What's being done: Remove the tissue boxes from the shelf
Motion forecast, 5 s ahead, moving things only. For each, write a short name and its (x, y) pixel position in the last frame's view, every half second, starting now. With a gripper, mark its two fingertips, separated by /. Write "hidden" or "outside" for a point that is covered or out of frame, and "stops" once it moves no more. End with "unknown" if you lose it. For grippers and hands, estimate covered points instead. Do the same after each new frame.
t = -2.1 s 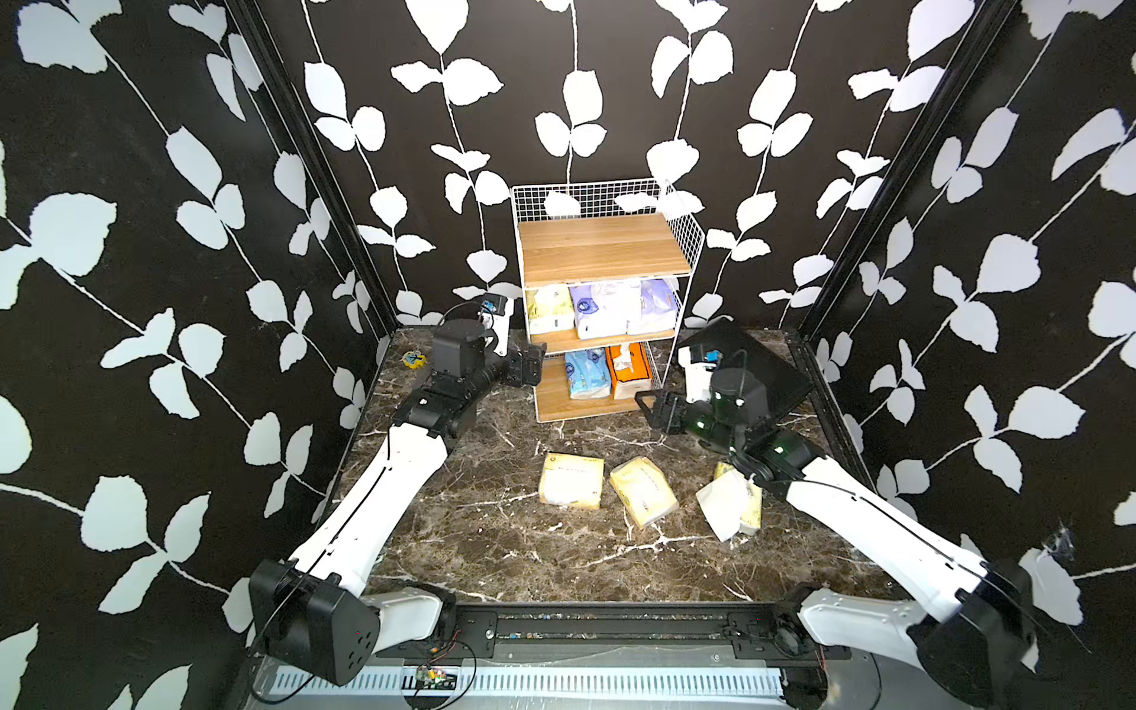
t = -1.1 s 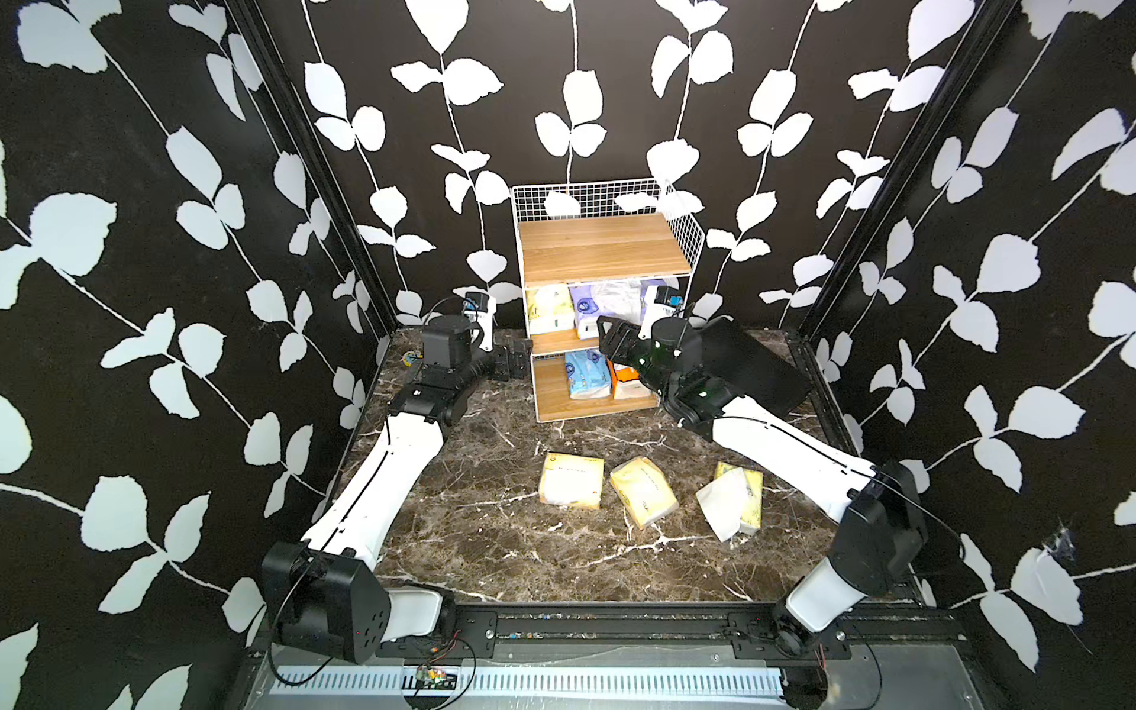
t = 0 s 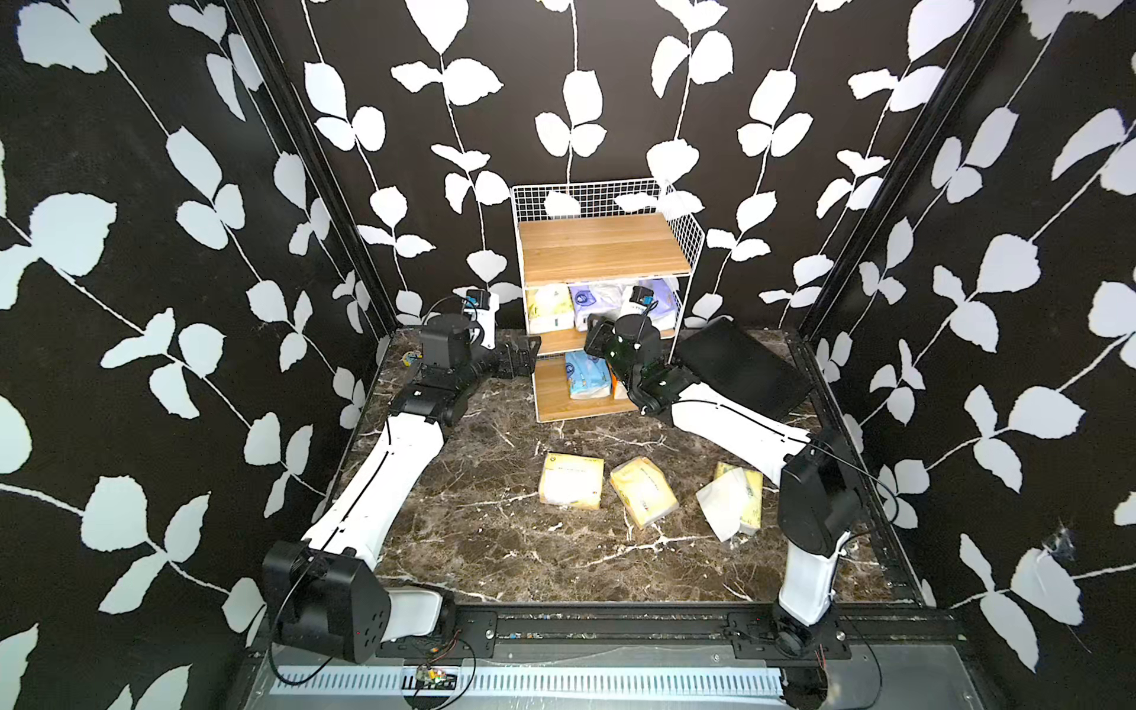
robot's left gripper: (497, 336)/(539, 340) (497, 337)/(540, 341) (491, 323)/(534, 324) (520, 315)/(560, 317) (524, 321)/(565, 328) (524, 325)/(565, 336) stops
robot's right gripper: (589, 316)/(601, 321) (618, 317)/(619, 317) (663, 316)/(683, 326) (647, 325)/(667, 339) (645, 319)/(662, 334) (656, 301)/(673, 316) (643, 302)/(667, 321) (639, 300)/(663, 317) (656, 313)/(657, 314) (659, 325)/(668, 331) (660, 317)/(689, 336)

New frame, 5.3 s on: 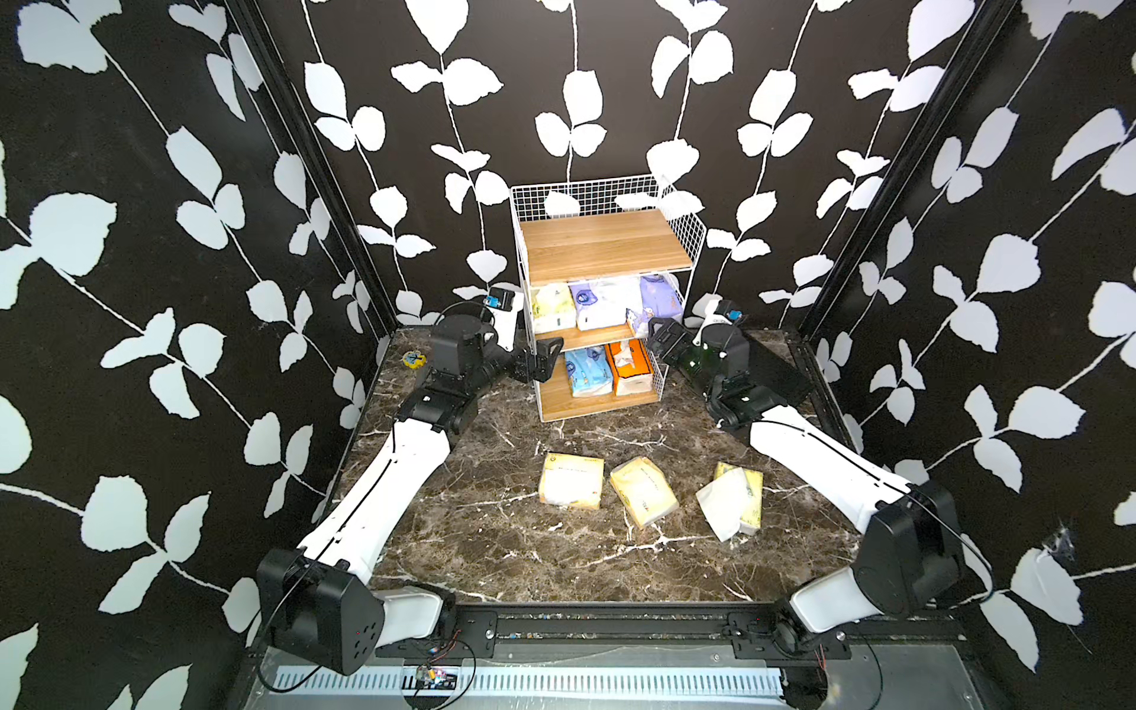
purple tissue pack: (655, 302) (655, 302) (655, 301) (660, 303) (672, 316) (691, 374) (673, 427) (665, 448) (667, 457) (671, 462) (675, 467)
robot's right gripper: (652, 321)/(682, 341) (642, 319)/(669, 339) (640, 318)/(661, 334) (653, 319)/(657, 322) (673, 338)/(677, 340) (699, 398)/(703, 399) (682, 446)/(687, 447) (673, 458)/(677, 458) (680, 480)/(699, 482) (675, 444)/(705, 447) (629, 443)/(658, 440)

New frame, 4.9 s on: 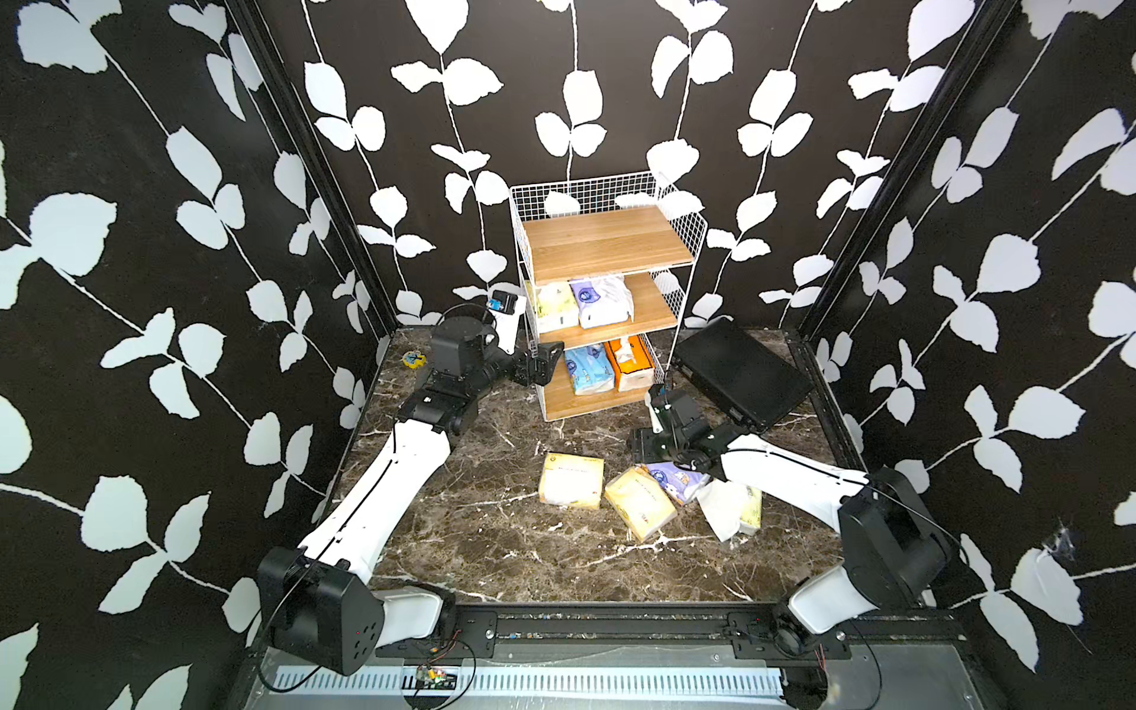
white and lavender tissue pack: (603, 302) (603, 302) (603, 302) (603, 302) (603, 302) (603, 298) (603, 298) (611, 304) (628, 331) (639, 378) (627, 418)
robot's right gripper: (630, 443)/(659, 440) (638, 440)/(668, 436) (649, 384)/(678, 384) (619, 316)/(642, 325) (614, 304)/(641, 312) (603, 296)/(630, 303) (609, 299)/(619, 302) (623, 307)/(628, 308) (645, 335)/(649, 335) (659, 391)/(663, 391) (641, 426)/(645, 426)

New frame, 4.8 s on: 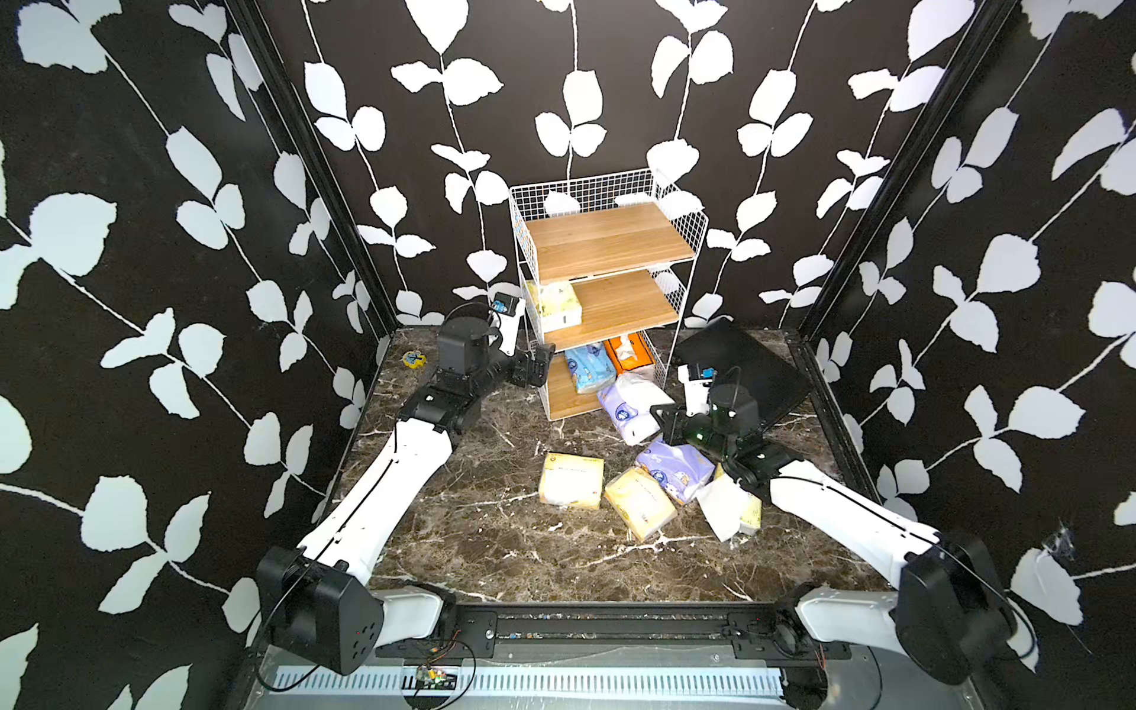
white and lavender tissue pack: (635, 408) (615, 433) (615, 451) stops
robot's left gripper: (509, 333)/(554, 347) (511, 334)/(556, 349) (511, 335)/(556, 349) (510, 334)/(555, 349) (501, 336)/(546, 347) (498, 336)/(543, 346) (501, 335)/(546, 346) (500, 335)/(545, 345) (487, 337)/(532, 343) (507, 330)/(551, 337) (519, 329)/(562, 330)
robot's right gripper: (651, 410)/(655, 409) (630, 437)/(635, 436) (633, 465)/(637, 464) (632, 459)/(659, 450) (590, 433)/(616, 425) (614, 439)/(643, 433) (649, 418)/(682, 412) (598, 388)/(625, 384) (611, 348)/(637, 348) (585, 307)/(609, 309) (572, 304)/(594, 308)

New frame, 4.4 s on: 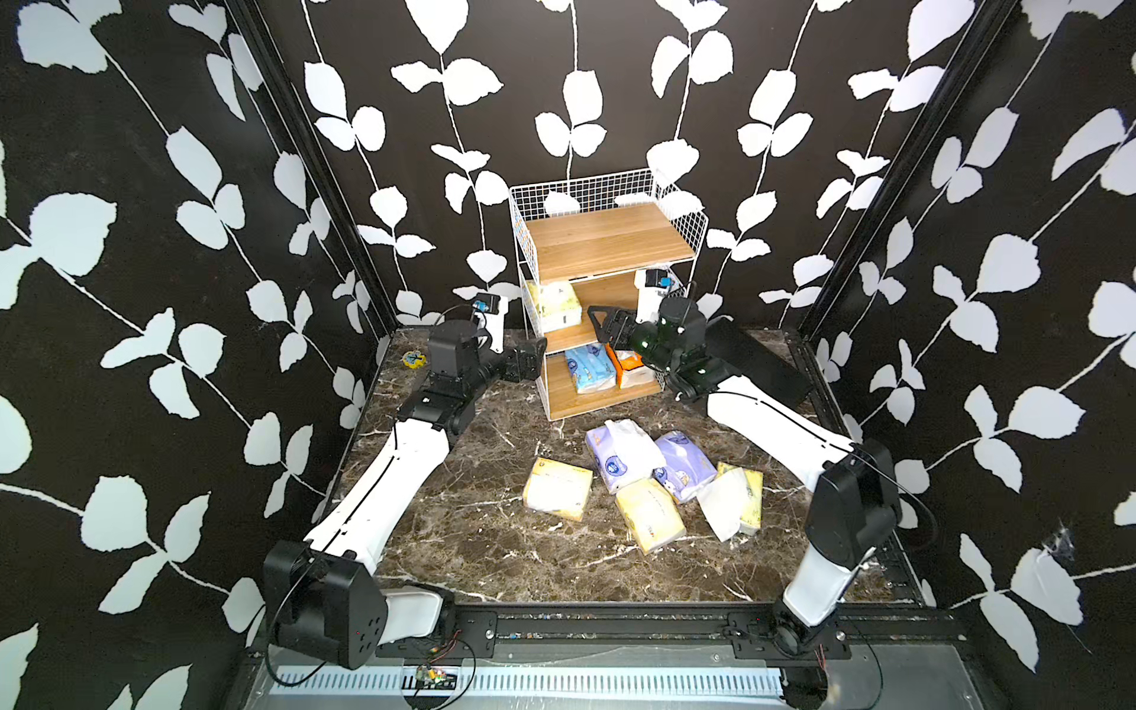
robot's left gripper: (502, 334)/(546, 342) (521, 328)/(563, 330) (512, 326)/(555, 328) (490, 319)/(537, 322) stops
robot's right gripper: (589, 310)/(613, 312) (574, 303)/(597, 306) (561, 303)/(583, 307) (553, 315)/(573, 318) (570, 298)/(591, 303) (558, 297)/(579, 302) (566, 302)/(569, 302) (586, 312)/(587, 312) (581, 308)/(607, 314) (571, 312)/(595, 316) (578, 314)/(583, 315)

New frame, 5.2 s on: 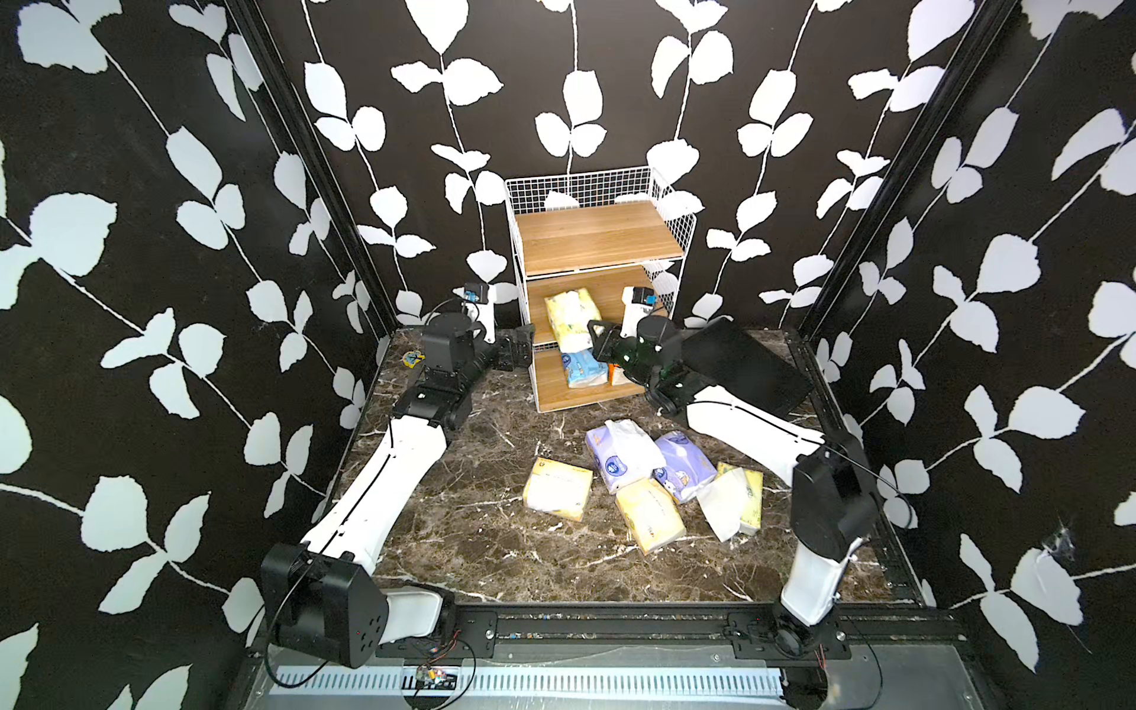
yellow and white tissue pack: (575, 321) (614, 373) (592, 424) (577, 441) (565, 452) (560, 458) stops
square pale yellow tissue pack: (557, 488) (557, 488) (557, 488) (554, 497) (550, 507) stops
robot's left gripper: (487, 322)/(533, 327) (501, 325)/(545, 328) (513, 321)/(556, 323) (496, 338)/(542, 346) (498, 338)/(544, 347) (498, 338)/(544, 348) (496, 340)/(542, 346) (498, 345)/(544, 351) (498, 335)/(544, 343) (507, 319)/(552, 328) (512, 319)/(556, 327)
robot's right gripper: (588, 323)/(593, 324) (633, 374)/(637, 374) (607, 422)/(611, 421) (577, 421)/(581, 420) (572, 439)/(575, 437) (567, 468)/(584, 453) (559, 431)/(584, 416) (538, 448)/(560, 438) (538, 423)/(561, 413) (596, 376)/(620, 376) (617, 366)/(637, 376)

